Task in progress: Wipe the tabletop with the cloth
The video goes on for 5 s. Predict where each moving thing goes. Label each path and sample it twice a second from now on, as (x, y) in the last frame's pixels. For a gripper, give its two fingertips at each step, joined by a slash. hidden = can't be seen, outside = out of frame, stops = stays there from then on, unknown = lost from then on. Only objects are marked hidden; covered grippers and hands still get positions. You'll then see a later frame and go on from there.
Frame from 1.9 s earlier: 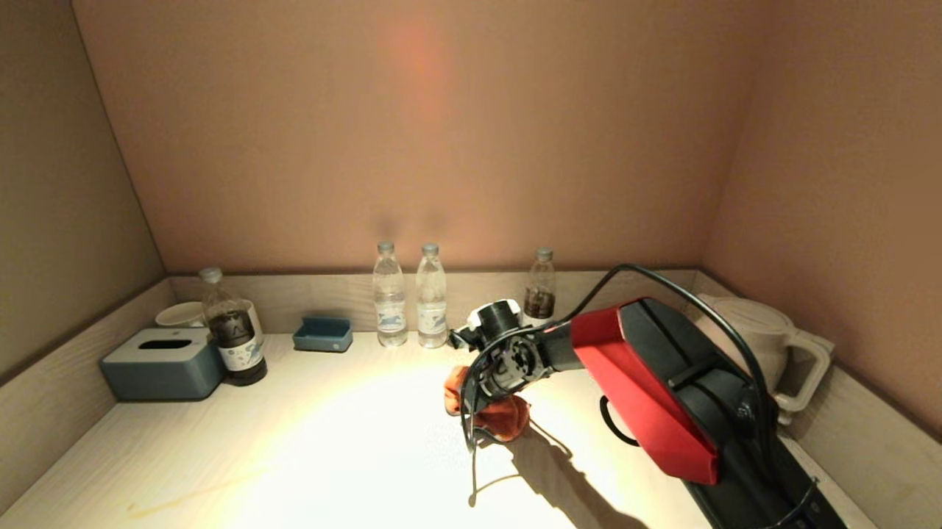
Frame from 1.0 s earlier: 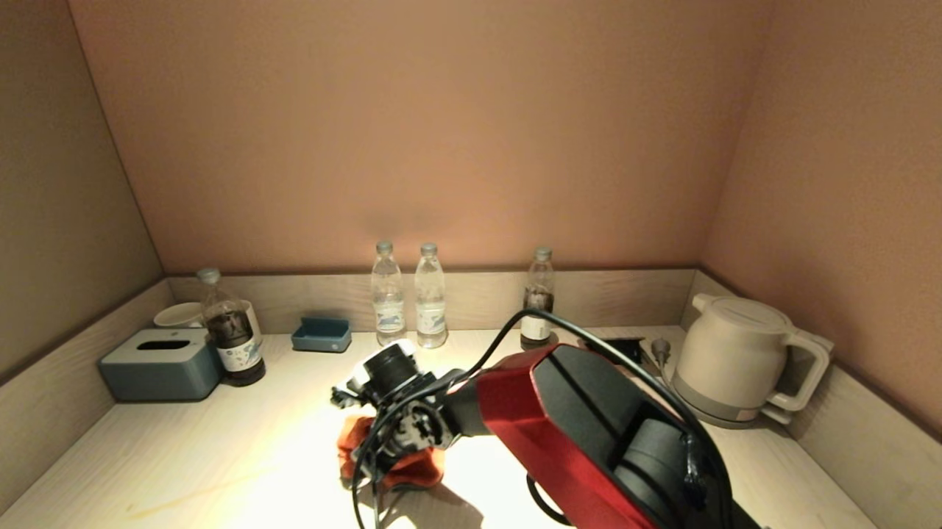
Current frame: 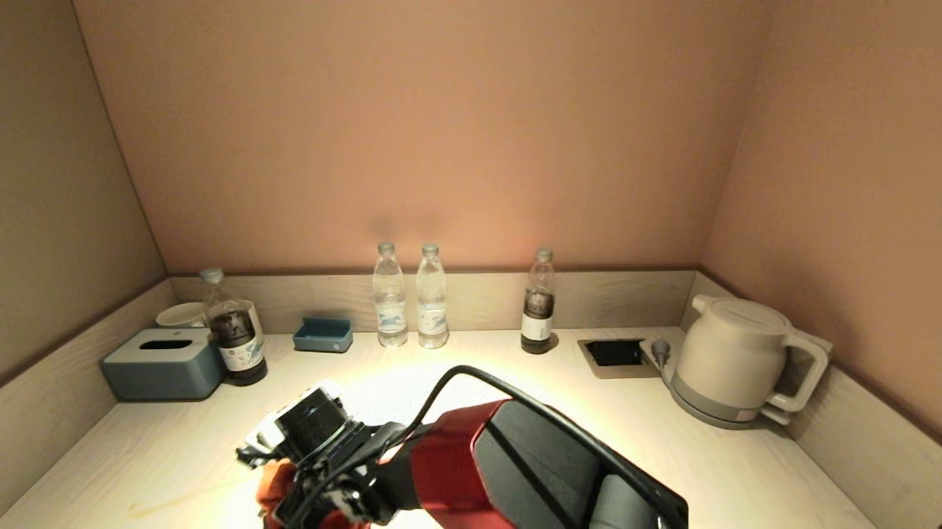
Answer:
orange cloth: (306, 503) (378, 432) (417, 403) (455, 379) (463, 378) (425, 392) (371, 426) (313, 478) (309, 501) (373, 462) (447, 413)
robot's right gripper: (294, 476)/(298, 472) (359, 405)/(362, 402) (407, 375)/(409, 373) (448, 350)/(450, 349) (457, 352)/(459, 350) (421, 367)/(423, 365) (359, 399)/(362, 396) (298, 441)/(302, 437) (304, 474)/(308, 470) (404, 415)/(408, 412) (440, 396)/(442, 394)

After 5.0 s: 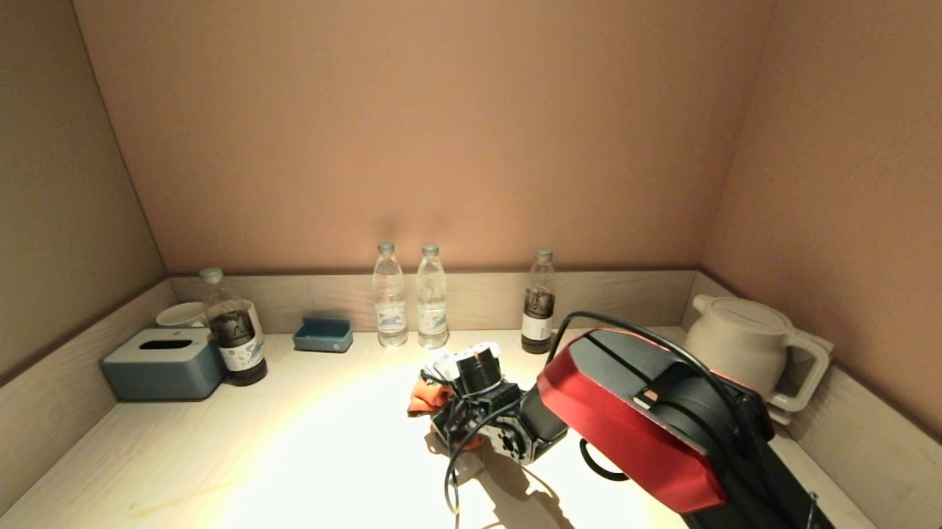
orange cloth: (447, 413) (477, 412) (504, 440) (562, 448) (625, 452) (634, 456) (636, 460) (637, 464) (546, 433) (503, 401) (472, 400)
robot's right gripper: (440, 396)/(442, 394) (463, 390)/(466, 387) (491, 422)/(494, 419) (546, 437)/(549, 434) (610, 428)/(613, 426) (683, 436)/(686, 434) (681, 451)/(684, 448) (615, 445)/(618, 443) (524, 409)/(527, 406) (482, 376)/(484, 374) (451, 382)/(454, 379)

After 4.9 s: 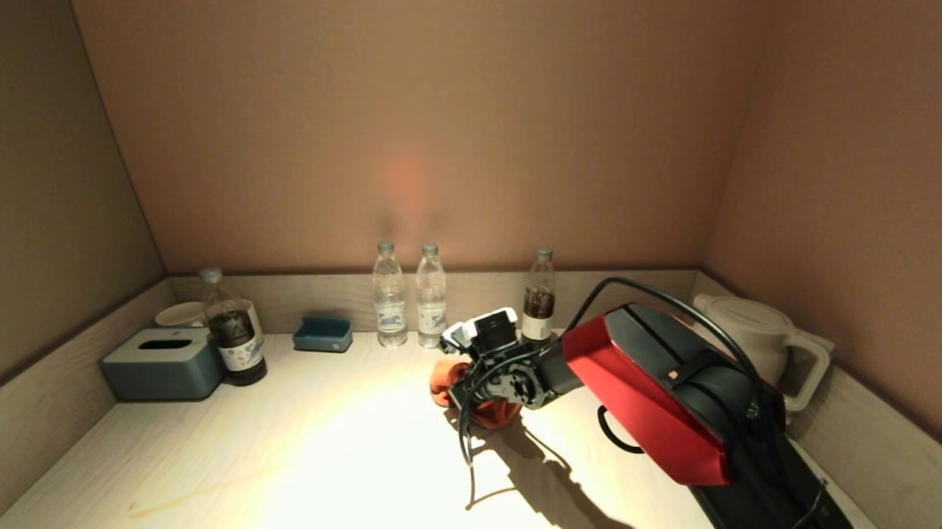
orange cloth: (474, 394) (456, 442) (442, 463) (444, 453) (450, 430) (458, 418) (467, 459) (471, 480) stops
robot's right gripper: (455, 375)/(457, 373) (434, 450)/(437, 447) (413, 449)/(416, 446) (421, 425)/(425, 422) (441, 414)/(445, 412) (434, 381)/(438, 380) (446, 432)/(449, 430) (435, 444)/(463, 427) (454, 412)/(498, 390) (541, 309)/(590, 300) (672, 264)/(692, 263)

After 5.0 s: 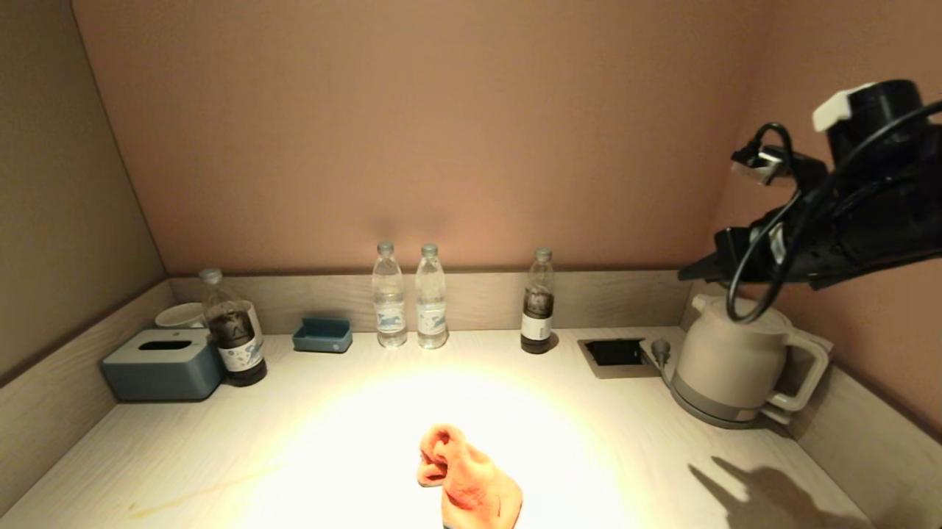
robot's right gripper: (672, 264)/(692, 263) (779, 226)/(780, 226) outside outside outside outside outside outside outside stops

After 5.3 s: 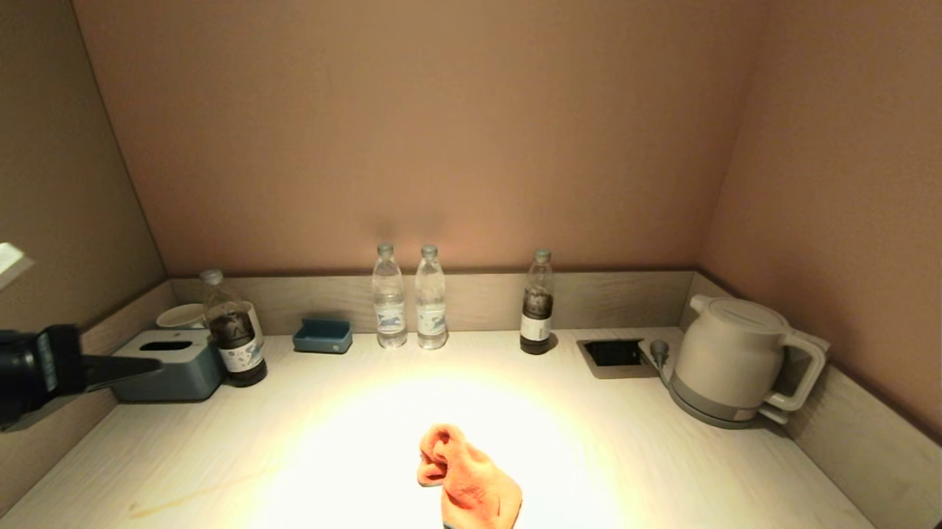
robot's left gripper: (155, 361)/(157, 360) (322, 353)/(323, 352) (346, 352)/(348, 351) (362, 350)/(364, 349) (366, 353)/(367, 352) (394, 392)/(415, 378) (420, 420)/(469, 398) (422, 441)/(483, 425) (426, 451)/(491, 435) (435, 457)/(489, 445) (464, 453)/(467, 452)

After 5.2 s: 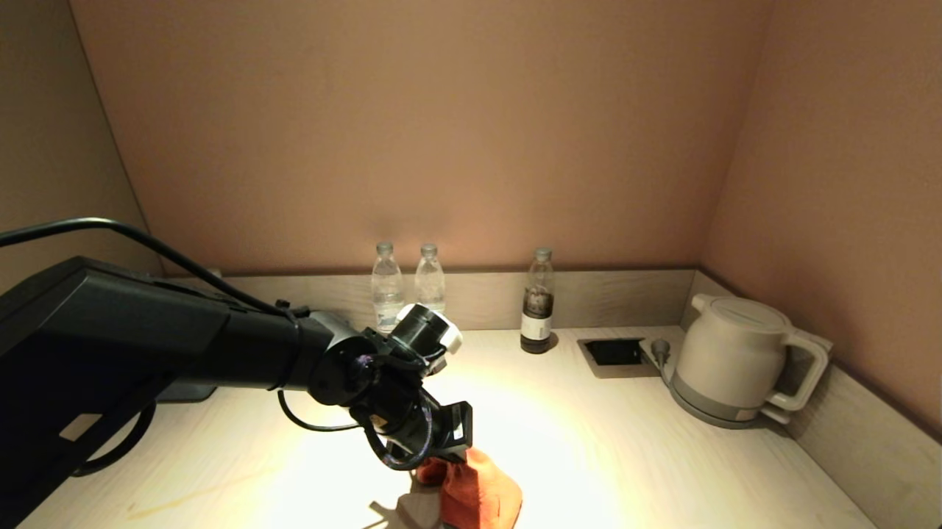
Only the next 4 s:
robot's left gripper: (464, 453)/(466, 453) (459, 453)/(461, 453) (404, 394)/(406, 393) (419, 409)/(421, 408) (440, 431)/(481, 429) (431, 457)/(493, 460) (429, 462)/(498, 467) (439, 469)/(477, 473) (454, 482)/(456, 482)

